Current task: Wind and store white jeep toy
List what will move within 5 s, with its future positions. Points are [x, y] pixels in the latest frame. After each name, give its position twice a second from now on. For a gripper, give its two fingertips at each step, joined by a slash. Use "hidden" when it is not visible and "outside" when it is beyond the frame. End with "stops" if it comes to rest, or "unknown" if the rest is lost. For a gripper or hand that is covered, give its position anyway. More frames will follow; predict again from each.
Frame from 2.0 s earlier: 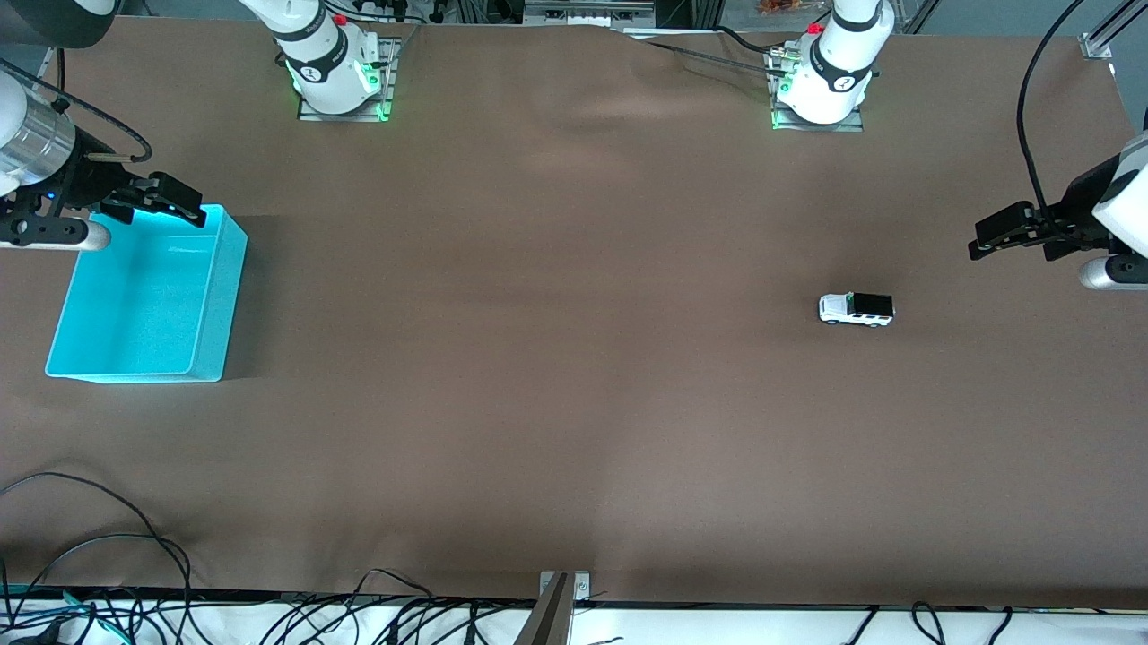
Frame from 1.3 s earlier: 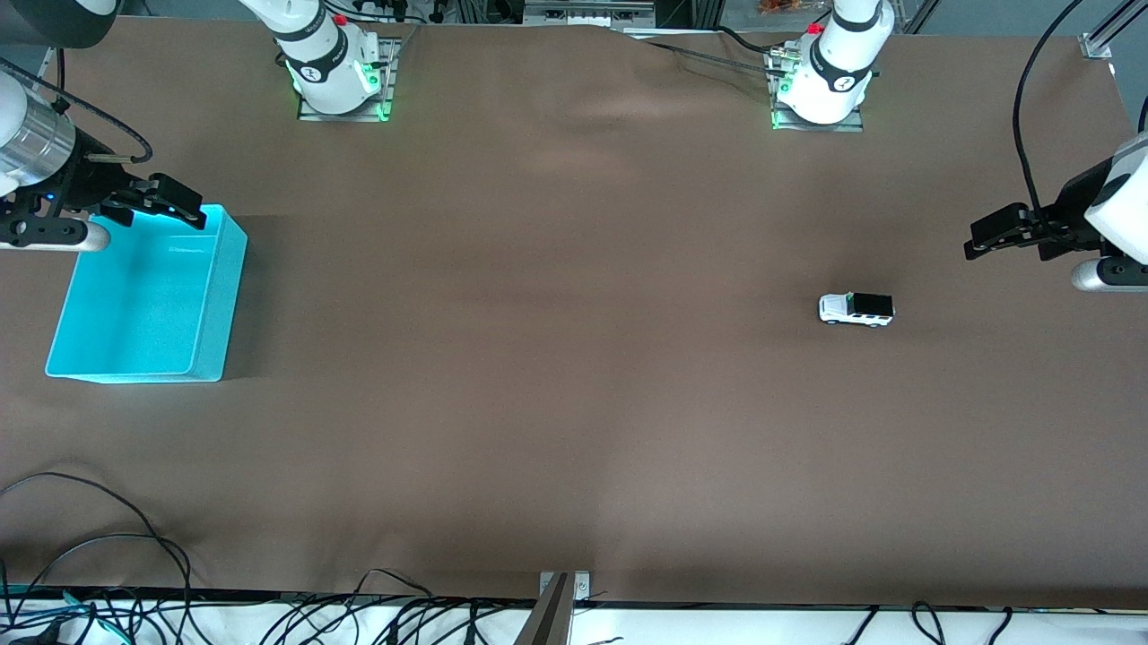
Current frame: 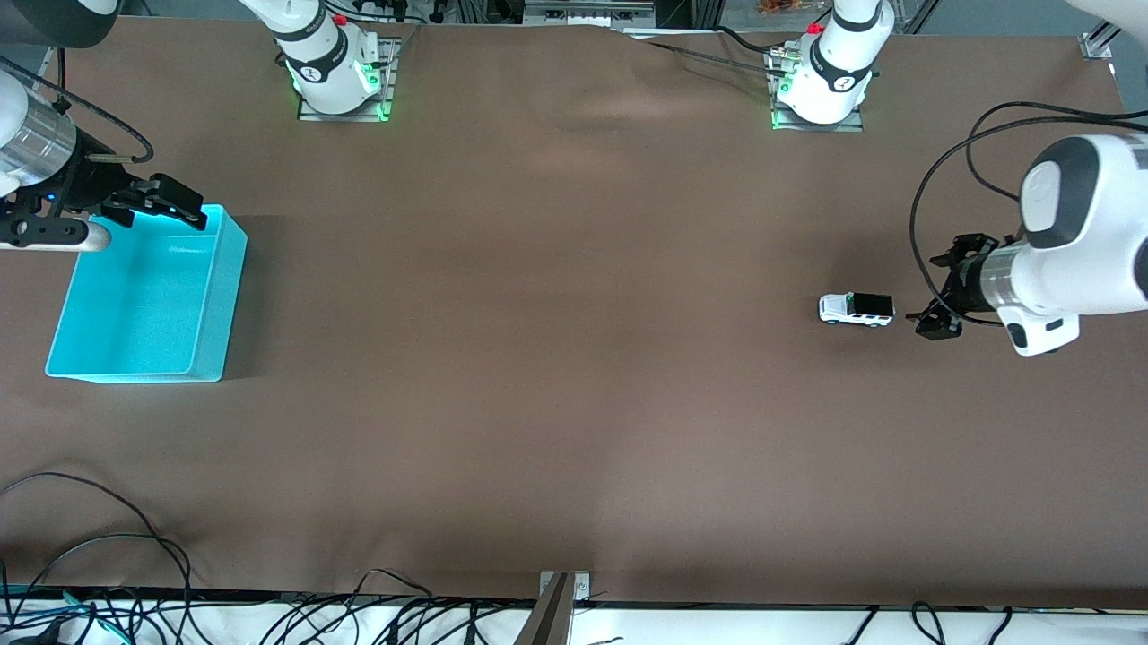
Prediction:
white toy jeep with black roof: [856, 310] [856, 310] [856, 310] [856, 310] [856, 310] [825, 305] [809, 303] [827, 305] [862, 308] [882, 310] [875, 310]
robot's left gripper: [910, 317]/[931, 265] [884, 322]/[887, 273] [871, 320]/[870, 274] [864, 320]/[862, 282] [863, 317]/[861, 294] [826, 315]/[823, 292] [812, 311]/[810, 289] [831, 313]/[830, 291] [873, 318]/[872, 295] [895, 319]/[893, 297] [907, 342]/[902, 298]

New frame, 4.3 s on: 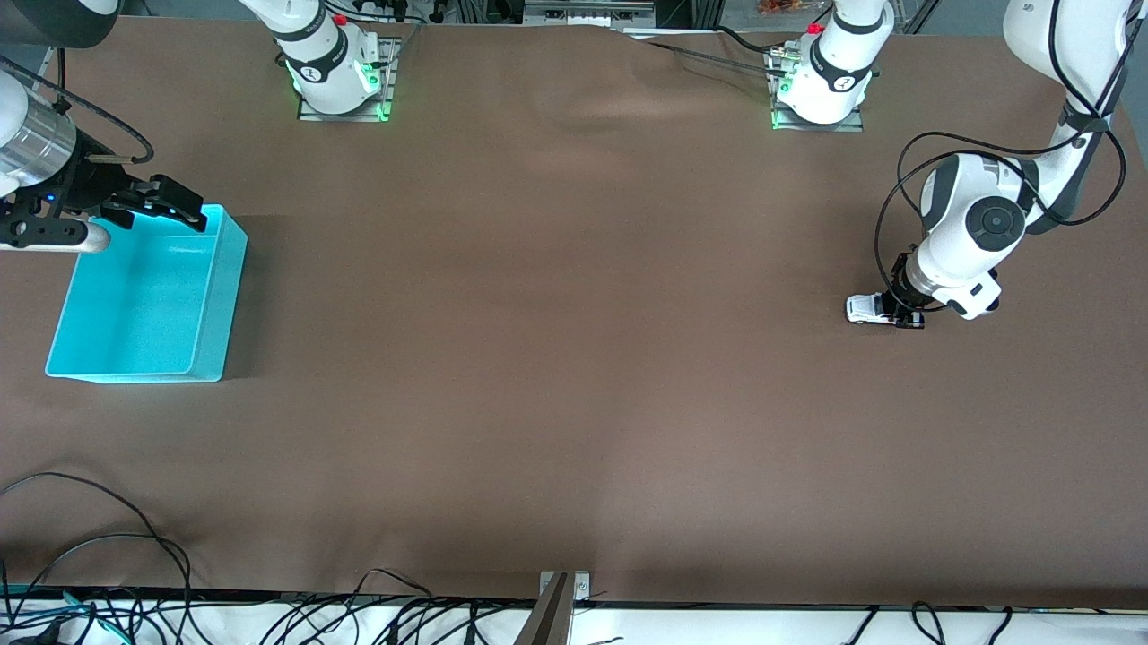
white toy jeep with black roof: [884, 310] [877, 310] [870, 310] [863, 310] [829, 305] [791, 297] [746, 290] [690, 282] [633, 274] [602, 270] [570, 265]
robot's left gripper: [892, 319]/[890, 296] [900, 338]/[895, 298] [936, 354]/[929, 307] [942, 347]/[938, 298] [939, 348]/[938, 299] [967, 353]/[980, 304] [1006, 346]/[1042, 304] [1022, 323]/[1081, 298] [1023, 294]/[1092, 283] [1011, 265]/[1085, 263] [1008, 260]/[1081, 259]

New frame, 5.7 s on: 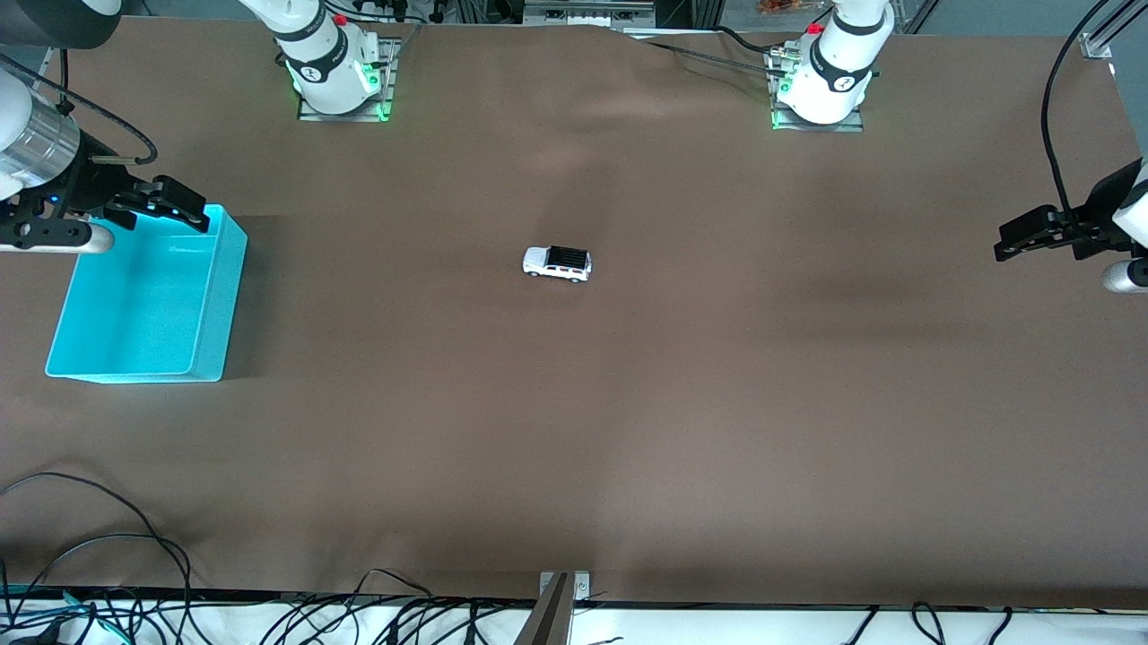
robot's right gripper: [137, 224]/[203, 226] [141, 224]/[208, 226] [141, 224]/[208, 226] [144, 228]/[211, 230] [209, 255]/[268, 267] [290, 259]/[331, 290] [379, 232]/[410, 270] [472, 202]/[491, 243] [521, 207]/[533, 248] [538, 219]/[546, 261] [555, 219]/[561, 260]

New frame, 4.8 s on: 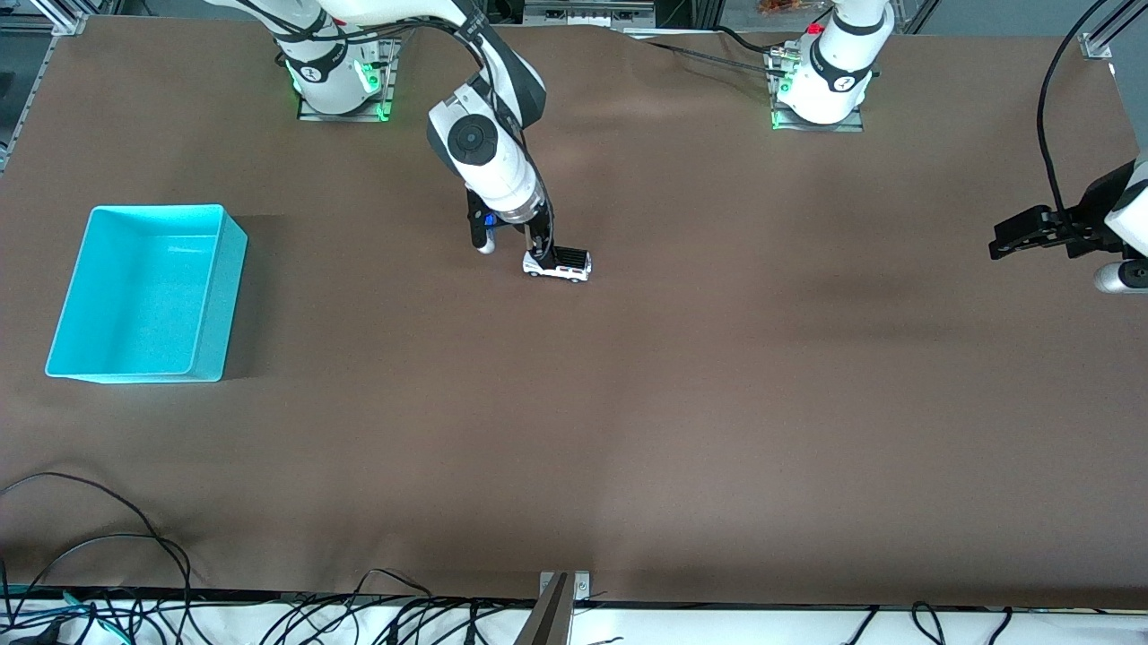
white toy jeep with black roof: [558, 263] [558, 263] [558, 263] [558, 264] [559, 265] [557, 267] [539, 268] [502, 267] [465, 265] [396, 254] [297, 234]
robot's right gripper: [549, 220]/[555, 262] [559, 223]/[564, 264] [555, 236]/[558, 278] [554, 243]/[557, 284] [557, 254]/[559, 279] [559, 256]/[560, 280] [543, 260]/[543, 285] [508, 258]/[511, 284] [459, 252]/[464, 279] [386, 241]/[396, 269] [281, 217]/[299, 242]

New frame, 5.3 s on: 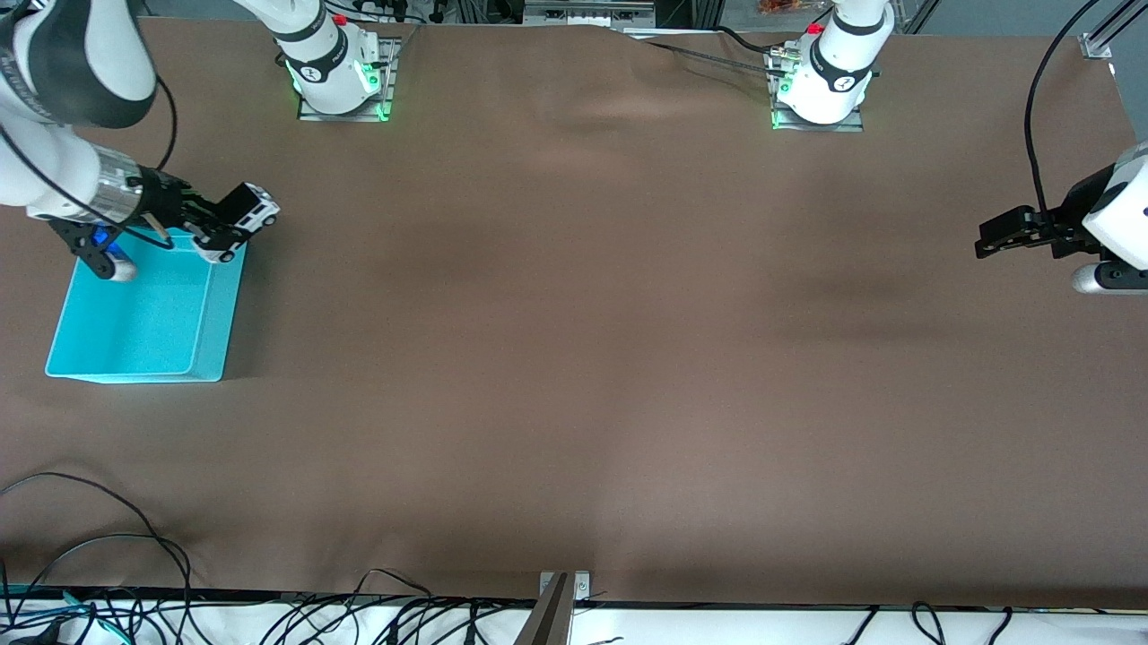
white toy jeep with black roof: [237, 222] [152, 213] [135, 226] [138, 240] [142, 253] [161, 267] stops
robot's right gripper: [223, 215]/[244, 236] [140, 209]/[164, 223] [122, 223]/[146, 232] [123, 239]/[150, 246] [126, 251]/[153, 258] [147, 265]/[173, 271] [134, 262]/[178, 272] [104, 241]/[150, 252] [22, 197]/[70, 218] [6, 135]/[59, 150] [72, 152]/[130, 159]

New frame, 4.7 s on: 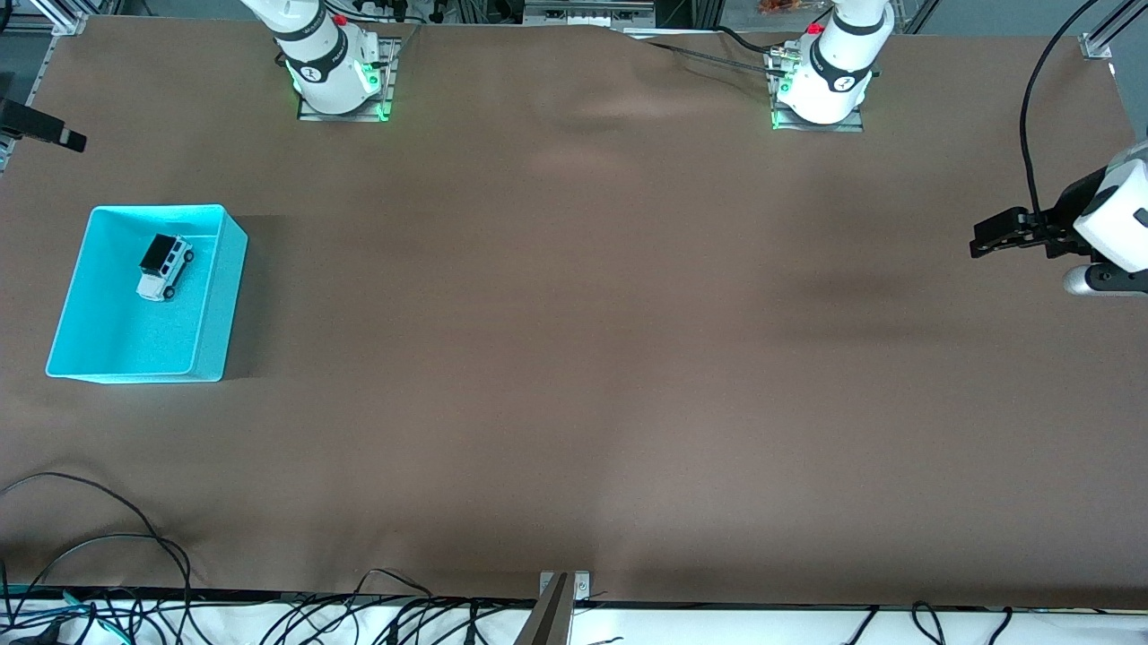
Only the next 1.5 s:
robot's right gripper: [28, 134]/[85, 146] [92, 172]/[152, 176] [121, 207]/[186, 212] [118, 232]/[182, 237]

